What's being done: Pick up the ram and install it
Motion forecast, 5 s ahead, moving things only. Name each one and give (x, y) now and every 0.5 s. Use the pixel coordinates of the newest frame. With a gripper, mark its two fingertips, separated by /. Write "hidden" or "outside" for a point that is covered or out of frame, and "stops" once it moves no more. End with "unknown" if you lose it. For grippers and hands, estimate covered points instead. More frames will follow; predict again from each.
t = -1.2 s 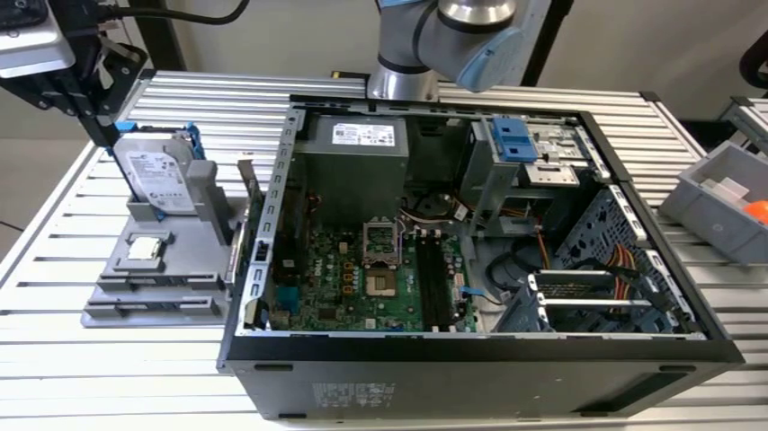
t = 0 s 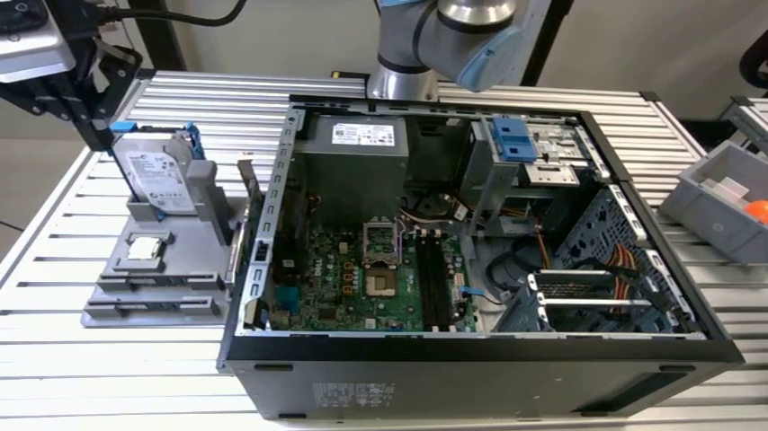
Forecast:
gripper: (102, 143)/(102, 143) (97, 150)/(97, 150) (94, 156)/(94, 156) (94, 158)/(94, 158) (94, 163)/(94, 163) (92, 167)/(92, 167) (90, 170)/(90, 170) (90, 174)/(90, 174) (90, 177)/(90, 177) stops

